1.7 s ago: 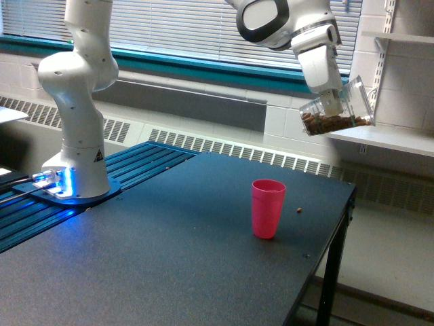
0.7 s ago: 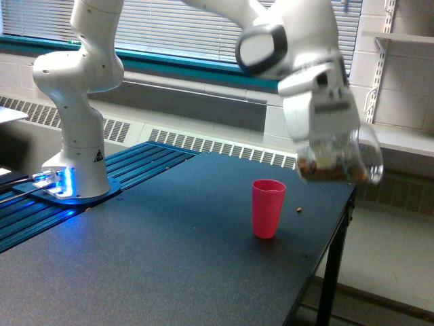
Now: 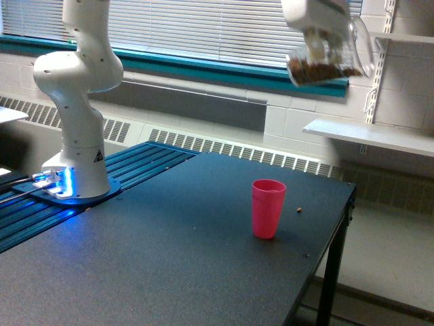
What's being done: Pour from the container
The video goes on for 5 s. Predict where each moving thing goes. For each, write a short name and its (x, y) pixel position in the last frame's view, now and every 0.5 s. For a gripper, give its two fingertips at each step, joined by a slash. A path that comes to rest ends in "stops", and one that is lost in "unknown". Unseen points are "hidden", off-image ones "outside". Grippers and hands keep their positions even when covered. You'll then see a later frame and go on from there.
clear plastic container: (330, 57) (307, 59) (285, 60) (265, 62) (260, 65) (255, 73) (248, 85) (243, 86) (240, 81) (239, 73) (240, 60)
brown almonds: (317, 72) (295, 72) (274, 72) (255, 71) (251, 73) (248, 82) (243, 94) (240, 95) (238, 91) (237, 83) (237, 70)
gripper: (321, 62)/(323, 63) (296, 33)/(297, 33) (279, 48)/(281, 48) (258, 67)/(260, 68) (256, 67)/(257, 67) (251, 76)/(253, 76) (243, 87)/(245, 87) (237, 92)/(239, 91) (237, 80)/(240, 80) (233, 74)/(236, 74) (235, 62)/(237, 62)

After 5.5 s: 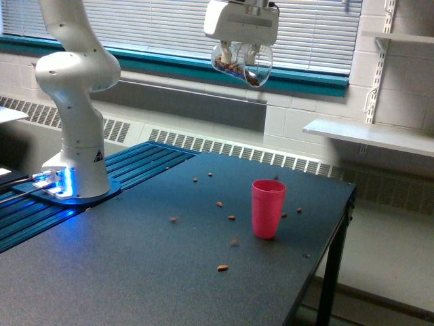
clear plastic container: (243, 63) (245, 64) (245, 65) (246, 65) (248, 64) (249, 64) (249, 61) (248, 58) (250, 50) (247, 52) (246, 53)
brown almonds: (239, 72) (242, 74) (242, 76) (238, 121) (232, 177) (226, 233) (225, 245) stops
gripper: (237, 64)/(239, 64) (239, 65)/(242, 65) (239, 65)/(242, 65) (239, 65)/(241, 65) (240, 66)/(243, 66) (243, 65)/(245, 65) (244, 61)/(246, 61) (242, 59)/(244, 59) (243, 51)/(245, 51) (241, 53)/(243, 53) (239, 52)/(241, 52)

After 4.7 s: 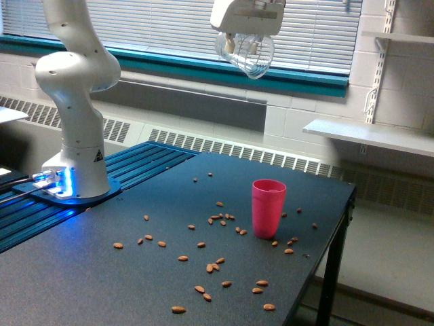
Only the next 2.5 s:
clear plastic container: (245, 53) (246, 52) (249, 75) (248, 74) (248, 73) (249, 71)
gripper: (239, 54)/(242, 54) (240, 53)/(242, 53) (242, 74)/(244, 74) (242, 79)/(244, 79) (240, 72)/(243, 72) (241, 70)/(243, 70)

